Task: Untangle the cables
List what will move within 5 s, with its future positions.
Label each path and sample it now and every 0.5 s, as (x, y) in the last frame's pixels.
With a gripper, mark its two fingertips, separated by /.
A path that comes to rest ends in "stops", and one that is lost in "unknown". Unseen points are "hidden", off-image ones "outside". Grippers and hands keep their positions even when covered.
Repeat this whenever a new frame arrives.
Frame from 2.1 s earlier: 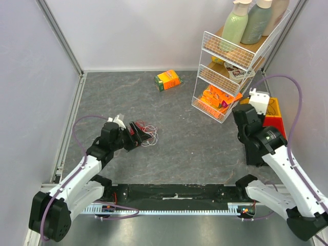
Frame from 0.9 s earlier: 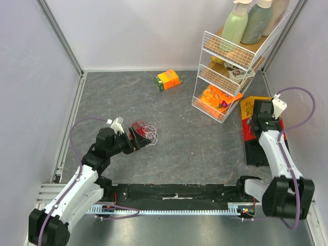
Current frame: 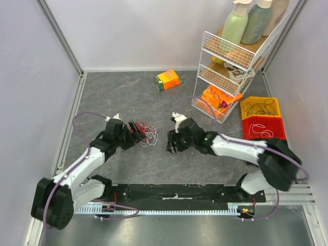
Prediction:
long white cable: (149, 135) (148, 136) (148, 136) (148, 138) (148, 139) (151, 134) (217, 131) (280, 132) (264, 133) (252, 134) (256, 133)
red cable: (139, 130) (140, 131) (139, 131) (133, 132) (125, 134) (121, 137) (131, 145) (128, 144) stops
thin red cable: (139, 130) (140, 131) (139, 131) (133, 132) (125, 134) (121, 137) (133, 143) (131, 142) stops
red cable: (139, 130) (140, 131) (139, 131) (133, 132) (125, 134) (121, 137) (134, 142) (132, 142) stops
short white cable: (148, 134) (147, 135) (147, 135) (139, 138) (130, 140) (129, 139) (136, 146) (120, 144) (121, 142) (122, 141) (123, 140)
robot's left gripper: (135, 143)/(145, 137) (134, 143)/(142, 138) (136, 143)/(139, 141) (129, 142)/(129, 142) (107, 141)/(107, 141) (103, 140)/(103, 140) (101, 143)/(101, 143) (98, 145)/(98, 145) (107, 141)/(107, 141) (113, 141)/(113, 141) (119, 141)/(119, 141)
robot's right gripper: (166, 149)/(175, 145) (153, 142)/(157, 140) (157, 141)/(162, 138) (167, 136)/(167, 136) (202, 134)/(202, 134) (223, 115)/(223, 115) (307, 108)/(307, 108) (309, 108)/(309, 108) (274, 101)/(274, 101) (285, 88)/(285, 88) (318, 71)/(318, 71)

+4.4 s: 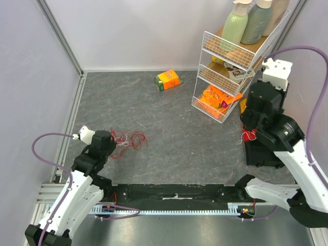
long white cable: (251, 134) (255, 133) (260, 132) (262, 131) (262, 131) stops
red cable: (128, 143) (129, 143) (129, 143) (129, 142) (130, 142) (132, 141) (132, 141) (134, 135) (139, 133) (139, 138) (142, 138)
thin red cable: (130, 141) (131, 141) (131, 140) (132, 140) (132, 139) (135, 138) (135, 138) (131, 128) (128, 115) (118, 110) (106, 125)
red cable: (131, 140) (132, 140) (132, 140) (132, 139) (133, 139) (135, 138) (135, 138) (131, 128) (127, 115) (118, 110) (106, 125)
short white cable: (122, 141) (123, 140) (124, 140) (125, 140) (126, 140) (128, 141) (129, 141) (133, 139) (139, 128) (138, 135) (112, 139)
robot's left gripper: (111, 141)/(111, 141) (118, 141)/(118, 141) (120, 141)/(120, 141) (123, 141)/(123, 141) (123, 142)/(123, 142) (129, 142)/(129, 142) (128, 140)/(128, 140) (126, 130)/(126, 130) (128, 118)/(128, 118) (123, 111)/(123, 111) (105, 128)/(105, 128)
robot's right gripper: (282, 88)/(282, 88) (314, 75)/(314, 75) (300, 90)/(300, 90) (275, 125)/(275, 125) (272, 129)/(272, 129) (255, 112)/(267, 121) (168, 153)/(179, 147) (138, 148)/(146, 140) (140, 142)/(147, 136) (157, 137)/(165, 133) (149, 145)/(155, 140)

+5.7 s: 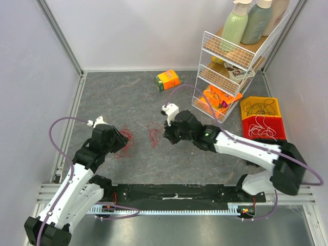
red cable: (154, 134) (163, 130) (164, 131) (164, 132) (166, 130) hidden hidden hidden hidden (267, 152) (270, 152)
thin red cable: (124, 142) (127, 145) (129, 147) stops
red cable: (124, 142) (127, 145) (129, 147) stops
robot's left gripper: (123, 141)/(127, 139) (137, 137)/(145, 135) (138, 133)/(148, 131) (140, 128)/(147, 129) (162, 136)/(166, 137) (162, 138)/(163, 138) (155, 136)/(163, 138) (150, 138)/(159, 141) (145, 140)/(154, 144) (135, 140)/(145, 140) (123, 139)/(137, 133)
robot's right gripper: (164, 135)/(164, 135) (174, 130)/(174, 130) (175, 130)/(175, 130) (176, 131)/(176, 131) (177, 130)/(177, 130) (204, 122)/(204, 122) (262, 117)/(262, 117) (292, 131)/(292, 131) (290, 136)/(290, 136) (274, 148)/(274, 148) (263, 139)/(272, 150)

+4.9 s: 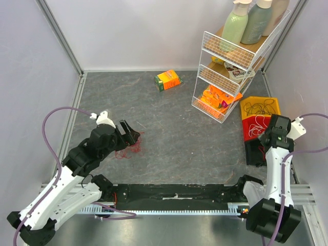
thin red cable: (129, 147) (130, 146) (131, 145) (132, 145) (134, 144) (145, 138) (172, 130) (198, 127) (241, 134) (267, 141) (247, 140)
red cable: (129, 147) (130, 146) (131, 145) (132, 145) (133, 145) (135, 142) (138, 142) (140, 145) (141, 146) stops
short white cable: hidden hidden hidden hidden hidden (119, 150) (123, 148) (129, 146) (123, 149) (118, 152) (118, 153)
robot's left gripper: (124, 139)/(138, 134) (114, 146)/(128, 136) (131, 149)/(140, 142) (128, 146)/(138, 138) (129, 150)/(138, 142) (128, 148)/(136, 139) (126, 150)/(129, 146) (122, 151)/(125, 147) (113, 148)/(123, 137) (113, 148)/(124, 137) (116, 143)/(127, 134)
robot's right gripper: (265, 140)/(273, 151) (213, 123)/(225, 125) (160, 150)/(167, 145) (145, 152)/(149, 147) (144, 151)/(144, 151) (161, 134)/(161, 134) (221, 109)/(221, 109) (261, 103)/(261, 103) (278, 100)/(278, 100) (284, 100)/(284, 100) (250, 92)/(250, 92)

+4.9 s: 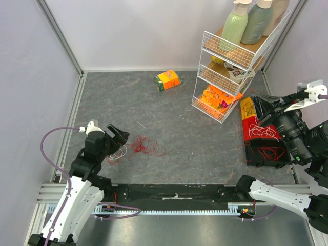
thin red cable: (248, 139) (234, 146) (220, 153) (212, 159) (204, 160) (202, 157) (224, 146) (247, 143) (270, 141) (268, 140) (233, 140)
robot's left gripper: (116, 143)/(127, 134) (118, 142)/(129, 134) (120, 142)/(131, 134) (124, 143)/(134, 136) (126, 142)/(136, 136) (127, 142)/(137, 136) (127, 141)/(137, 134) (128, 140)/(138, 134) (129, 141)/(139, 135) stops
robot's right gripper: (250, 91)/(250, 91) (216, 131)/(216, 131) (227, 139)/(227, 139) (217, 151)/(218, 151) (216, 150)/(224, 152) (218, 151)/(218, 151) (248, 113)/(248, 113) (293, 100)/(293, 100) (306, 110)/(306, 110) (278, 121)/(278, 121) (258, 111)/(258, 111)

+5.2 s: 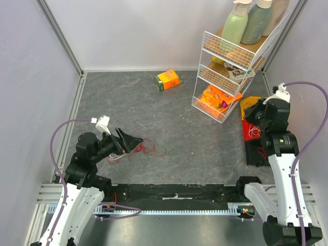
thin red cable: (220, 139) (194, 162) (182, 170) (179, 167) (179, 166) (170, 158) (163, 150) (155, 140) (154, 138) (159, 132) (166, 129)
robot's left gripper: (133, 141)/(142, 139) (160, 135)/(163, 145) (178, 137)/(180, 149) (157, 130)/(161, 148) (177, 139)/(177, 153) (178, 141)/(179, 142) (169, 135)/(169, 135) (161, 134)/(161, 134) (162, 134)/(162, 134) (164, 135)/(164, 135) (145, 132)/(155, 132)
robot's right gripper: (245, 109)/(245, 109) (194, 138)/(194, 138) (173, 140)/(173, 140) (172, 144)/(172, 144) (168, 141)/(168, 141) (165, 129)/(165, 129) (179, 135)/(191, 124) (151, 158)/(161, 142) (154, 147)/(163, 137) (162, 141)/(162, 141) (193, 132)/(193, 132)

